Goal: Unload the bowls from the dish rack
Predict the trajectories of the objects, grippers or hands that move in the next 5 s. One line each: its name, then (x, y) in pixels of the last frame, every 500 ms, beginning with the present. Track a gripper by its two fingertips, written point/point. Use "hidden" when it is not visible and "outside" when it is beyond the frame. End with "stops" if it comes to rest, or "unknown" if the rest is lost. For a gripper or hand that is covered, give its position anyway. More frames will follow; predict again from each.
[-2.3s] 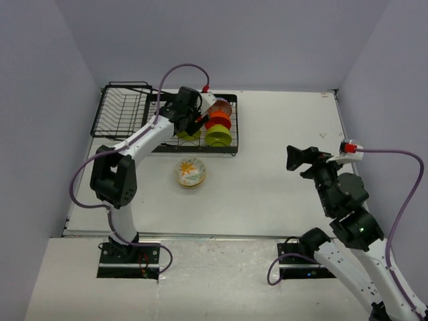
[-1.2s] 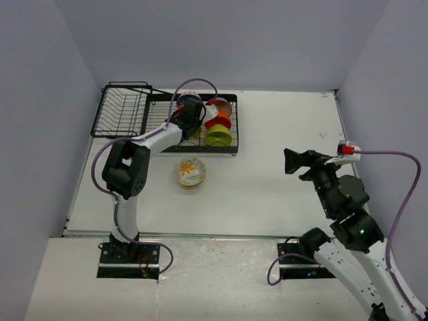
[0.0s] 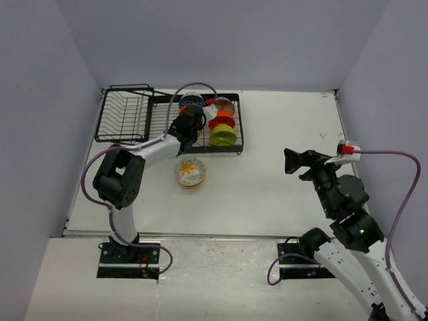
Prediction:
lime green bowl: (191, 130) (177, 124) (171, 128) (173, 134) (179, 123) (189, 118) (220, 160) (233, 171) (250, 168) (243, 169) (228, 172)
robot's left gripper: (180, 116)/(181, 117) (181, 104)/(181, 104) (172, 109)/(194, 115) (178, 136)/(189, 137) (180, 134)/(181, 134) (209, 121)/(209, 121) (230, 180)/(231, 180) (242, 190)/(242, 190) (231, 165)/(241, 190) (180, 139)/(206, 143) (175, 132)/(200, 132)
robot's right gripper: (286, 148)/(310, 150) (284, 148)/(309, 150) (285, 147)/(309, 150) (285, 147)/(309, 150) (285, 147)/(309, 150) (276, 145)/(300, 148) (247, 137)/(270, 134) (242, 171)/(245, 170) (259, 166)/(259, 166) (253, 170)/(253, 171) (232, 173)/(243, 176)

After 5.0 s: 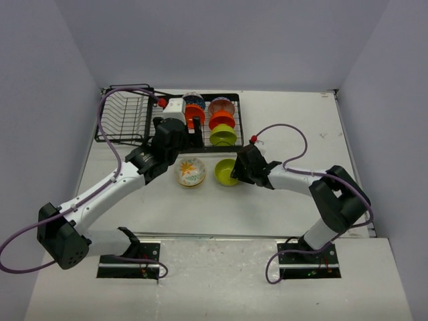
lime green bowl: (223, 136) (223, 136) (223, 136) (223, 136) (223, 135) (223, 135) (224, 136) (225, 136) (231, 162) (230, 165) (230, 171)
robot's left gripper: (175, 132)/(200, 132) (153, 141)/(180, 140) (134, 159)/(160, 161) (135, 163)/(161, 165) stops
robot's right gripper: (232, 173)/(242, 176) (239, 148)/(261, 147) (230, 133)/(244, 121) (228, 131)/(234, 123) (231, 125)/(232, 124) (231, 120)/(231, 119) (236, 116)/(236, 116) (241, 130)/(242, 130) (246, 166)/(247, 166) (243, 165)/(244, 165) (240, 169)/(243, 168)

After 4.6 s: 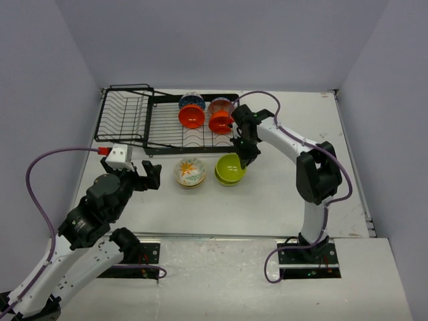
robot's left gripper: (134, 163)/(160, 165) (134, 163)/(160, 166) (134, 163)/(161, 165) (164, 152)/(186, 145) (186, 122)/(200, 105) (187, 118)/(197, 102) (191, 110)/(196, 100) (193, 109)/(195, 106) (198, 108)/(199, 108) (199, 110)/(199, 110) (201, 111)/(201, 111)
robot's right gripper: (243, 167)/(244, 167) (238, 170)/(244, 168) (239, 163)/(248, 160) (248, 160)/(270, 156) (270, 163)/(288, 161) (269, 163)/(288, 162) (271, 164)/(290, 162) stops

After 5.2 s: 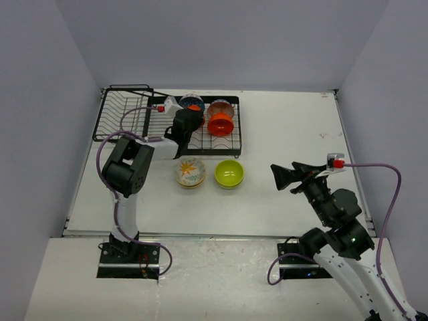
orange bowl: (192, 116) (195, 106) (208, 114) (229, 142) (236, 193) (240, 195) (248, 188) (258, 169) (260, 159) stops
robot's left gripper: (201, 112)/(201, 112) (204, 103)/(204, 103) (211, 101)/(211, 101) (244, 168)/(245, 169) (238, 213)/(238, 213) (242, 215)/(242, 215) (248, 210)/(248, 211) (226, 163)/(243, 187) (178, 131)/(204, 132) (179, 119)/(203, 118) (204, 134)/(218, 119)
robot's right gripper: (273, 164)/(292, 162) (273, 164)/(292, 162) (271, 164)/(291, 162) (277, 142)/(300, 142) (249, 178)/(270, 170) (247, 191)/(263, 183) (256, 190)/(257, 190) (277, 165)/(278, 165) (269, 164)/(270, 165) (265, 160)/(279, 167) (277, 147)/(295, 157)

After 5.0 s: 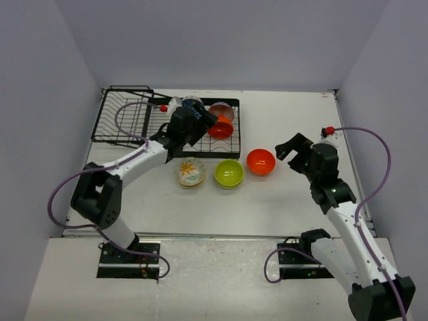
orange bowl: (220, 127) (220, 127) (220, 127) (221, 127) (223, 127) (235, 121) (245, 145) (251, 182) (259, 181) (264, 145) (261, 157)
robot's left gripper: (202, 133)/(217, 119) (216, 131)/(221, 116) (221, 122)/(222, 117) (225, 115)/(225, 115) (226, 122)/(226, 122) (241, 113)/(241, 113) (245, 190)/(245, 191) (249, 207)/(249, 207) (253, 198)/(252, 202) (219, 160)/(236, 183) (165, 160)/(192, 169)
robot's right gripper: (277, 147)/(296, 157) (271, 157)/(288, 163) (270, 158)/(287, 163) (272, 158)/(289, 162) (272, 158)/(289, 162) (275, 148)/(293, 153) (273, 137)/(296, 138) (248, 174)/(264, 170) (262, 180)/(264, 179) (275, 144)/(277, 144) (271, 158)/(273, 159)

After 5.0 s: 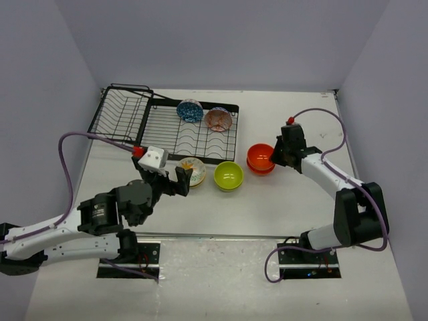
blue patterned bowl: (190, 111) (190, 111) (190, 111) (190, 111) (190, 111) (190, 111) (190, 111) (190, 111) (191, 109) (192, 107) (191, 96)
robot's left gripper: (165, 160)/(192, 169) (169, 168)/(196, 177) (176, 163)/(200, 171) (179, 159)/(202, 166) (174, 139)/(197, 135) (182, 114)/(195, 98) (191, 110)/(196, 99) (196, 101)/(196, 101) (195, 99)/(195, 99) (195, 97)/(195, 97) (196, 89)/(197, 89)
robot's right gripper: (271, 158)/(273, 159) (268, 156)/(271, 157) (265, 154)/(274, 157) (272, 159)/(273, 159) (274, 155)/(278, 156) (267, 157)/(275, 159) (264, 162)/(272, 162) stops

